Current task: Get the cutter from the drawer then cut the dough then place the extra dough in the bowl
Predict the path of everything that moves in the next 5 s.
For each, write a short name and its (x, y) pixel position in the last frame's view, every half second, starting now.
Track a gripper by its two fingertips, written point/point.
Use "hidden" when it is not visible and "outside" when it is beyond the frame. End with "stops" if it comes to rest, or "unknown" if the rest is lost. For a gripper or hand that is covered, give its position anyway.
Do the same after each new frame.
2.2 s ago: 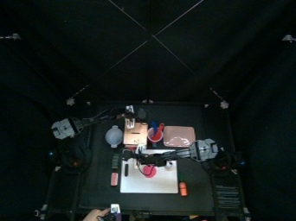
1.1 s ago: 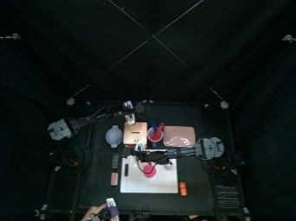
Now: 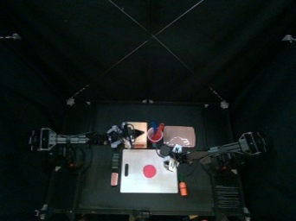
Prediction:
metal dough cutter: (168, 165) (168, 165) (168, 165) (165, 166) (162, 167) (157, 169) (150, 171) stops
left gripper: (144, 132)/(144, 133) (142, 148)/(142, 149) (142, 150)/(142, 151) (140, 150)/(140, 151) (139, 150)/(139, 151) (134, 148)/(134, 150) (128, 146)/(128, 148) stops
right gripper: (166, 158)/(166, 161) (168, 160)/(166, 164) (167, 162)/(166, 166) (164, 164)/(163, 167) (161, 165)/(161, 168) (156, 167)/(156, 170) (150, 169)/(150, 172) (149, 168)/(149, 171) (149, 168)/(149, 171) (148, 166)/(148, 172) (148, 165)/(148, 173)

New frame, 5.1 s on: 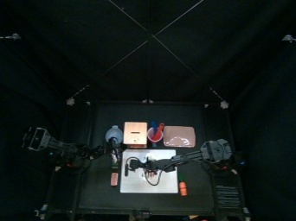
left gripper: (128, 146)/(128, 148) (128, 146)/(128, 148) (135, 152)/(135, 153) (138, 161)/(138, 167) (143, 162)/(143, 172) (146, 162)/(146, 173) (148, 162)/(147, 172) (147, 163)/(147, 172) (147, 166)/(146, 173) stops
right gripper: (148, 164)/(148, 173) (148, 160)/(147, 173) (154, 161)/(154, 174) (156, 158)/(159, 169) (153, 160)/(154, 171) (152, 162)/(151, 172) (151, 164)/(151, 174) (151, 165)/(151, 176) (151, 166)/(152, 176) (152, 168)/(152, 173) (151, 169)/(151, 172)

